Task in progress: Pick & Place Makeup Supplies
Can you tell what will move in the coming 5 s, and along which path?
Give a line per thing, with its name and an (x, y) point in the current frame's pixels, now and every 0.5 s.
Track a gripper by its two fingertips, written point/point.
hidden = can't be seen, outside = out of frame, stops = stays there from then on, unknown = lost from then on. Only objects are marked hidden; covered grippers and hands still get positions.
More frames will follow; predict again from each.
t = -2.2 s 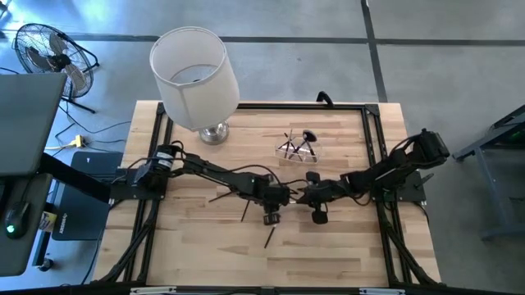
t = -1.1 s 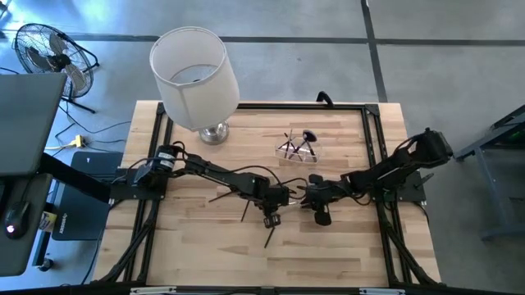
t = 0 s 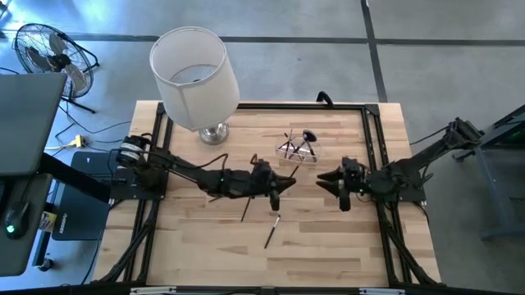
thin black makeup brush: (291, 175) (296, 175) (301, 174) (304, 174) (304, 174) (303, 175) (302, 176) (300, 177) (302, 165) (308, 149) (312, 148)
robot's left gripper: (296, 181)/(296, 181) (305, 179)/(305, 180) (305, 184)/(305, 184) (306, 184)/(306, 184) (306, 184)/(306, 184) (306, 184)/(306, 184) (305, 183)/(306, 184) (299, 178)/(302, 183) (260, 154)/(263, 160) (241, 165)/(244, 170) (234, 168)/(234, 174)
robot's right gripper: (317, 183)/(318, 178) (309, 178)/(308, 170) (309, 176)/(308, 170) (309, 173)/(308, 167) (305, 175)/(304, 169) (305, 172)/(305, 170) (304, 172)/(304, 172) (302, 175)/(302, 174) (301, 160)/(301, 159) (308, 139)/(309, 139) (316, 134)/(317, 133)

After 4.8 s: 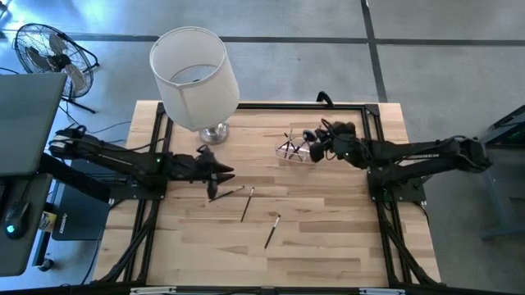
robot's left gripper: (234, 169)/(235, 175) (234, 162)/(235, 167) (235, 162)/(236, 167) (237, 165)/(237, 170) (249, 176)/(252, 181) (248, 190)/(252, 194) (227, 197)/(232, 202) (221, 203)/(224, 208) (223, 206)/(226, 210) stops
robot's right gripper: (315, 131)/(316, 131) (309, 140)/(311, 139) (308, 137)/(315, 132) (311, 140)/(314, 135) (305, 166)/(305, 166) (302, 185)/(302, 185) (287, 200)/(287, 200) (263, 199)/(263, 199) (254, 190)/(254, 190) (253, 185)/(253, 185) (254, 189)/(254, 189)

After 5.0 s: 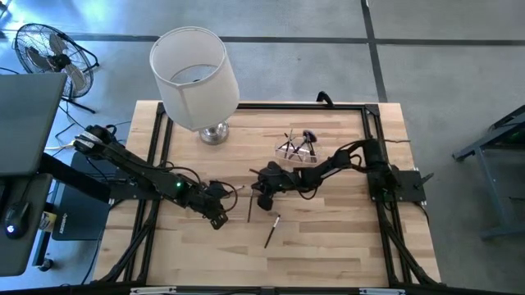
thin black makeup brush: (250, 205) (251, 205) (251, 205) hidden hidden hidden hidden hidden hidden (250, 204) (272, 197)
robot's left gripper: (223, 208)/(226, 212) (233, 203)/(236, 207) (242, 213)/(247, 215) (251, 217)/(257, 220) (249, 217)/(255, 220) (250, 210)/(256, 212) (246, 206)/(251, 209) (247, 208)/(252, 211) (246, 211)/(249, 213) (246, 213)/(246, 214) (263, 208)/(263, 209)
robot's right gripper: (254, 189)/(254, 189) (257, 188)/(257, 188) (257, 190)/(257, 190) (256, 191)/(256, 191) (255, 192)/(255, 192) (255, 193)/(255, 193) (256, 194)/(256, 194) (255, 195)/(255, 195) (254, 195)/(254, 195) (260, 193)/(260, 193) (306, 188)/(306, 187)

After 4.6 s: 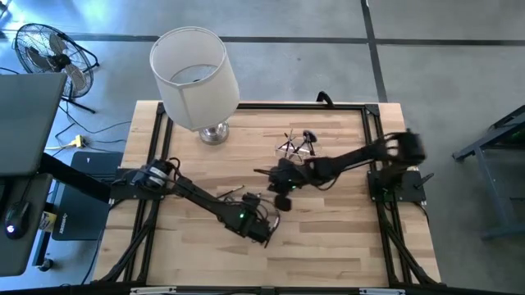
thin black makeup brush: (250, 204) (278, 196) (305, 187) (310, 172) (300, 154) (291, 139) (289, 138) (288, 142) stops
robot's left gripper: (246, 213)/(247, 213) (273, 207)/(273, 207) (308, 200)/(308, 201) (309, 179)/(309, 179) (295, 150)/(295, 150) (292, 139)/(292, 139) (290, 139)/(290, 139) (288, 140)/(288, 141) (287, 137)/(290, 143) (287, 135)/(291, 142) (285, 161)/(290, 168)
robot's right gripper: (268, 192)/(268, 191) (312, 189)/(312, 189) (321, 207)/(321, 207) (320, 204)/(320, 204) (315, 190)/(315, 190) (313, 183)/(313, 183) (313, 180)/(313, 180) (313, 180)/(313, 179) (312, 180)/(312, 180) (312, 182)/(312, 182) (312, 185)/(312, 185)

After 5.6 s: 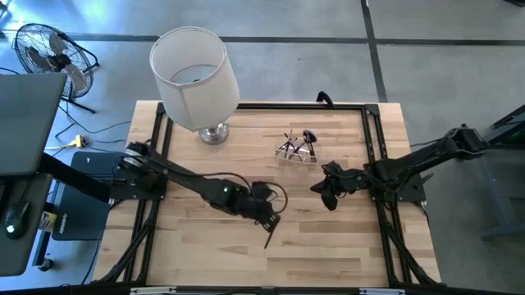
robot's left gripper: (268, 208)/(274, 213) (265, 232)/(270, 238) (258, 250)/(263, 256) (256, 252)/(262, 259) (261, 246)/(267, 251) (261, 246)/(266, 252) (261, 246)/(267, 251) (262, 244)/(267, 250) (264, 244)/(269, 250) (266, 243)/(272, 247) (263, 236)/(270, 240)
robot's right gripper: (311, 189)/(311, 189) (305, 207)/(305, 207) (302, 226)/(302, 226) (298, 230)/(299, 230) (281, 222)/(281, 222) (282, 211)/(282, 211) (279, 215)/(279, 215) (279, 216)/(279, 216) (275, 220)/(275, 220) stops

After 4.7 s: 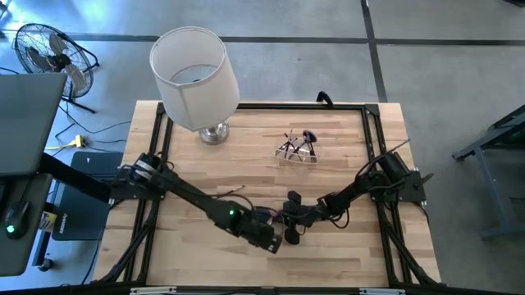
black and silver makeup brush: (269, 232) (269, 232) hidden hidden hidden hidden hidden hidden (248, 234) (268, 222) (286, 206)
robot's left gripper: (265, 240)/(272, 244) (262, 235)/(268, 239) (261, 241)/(267, 245) (261, 240)/(267, 244) (262, 239)/(268, 243) (266, 238)/(268, 240) (267, 241)/(267, 241) (276, 237)/(276, 237) (252, 228)/(252, 228) (277, 233)/(277, 234) (300, 206)/(300, 206)
robot's right gripper: (275, 220)/(275, 220) (275, 221)/(275, 221) (274, 221)/(274, 221) (274, 221)/(274, 221) (274, 222)/(274, 222) (274, 223)/(274, 223) (277, 224)/(277, 224) (307, 217)/(307, 217) (311, 221)/(311, 221) (301, 213)/(301, 212) (296, 197)/(297, 191)

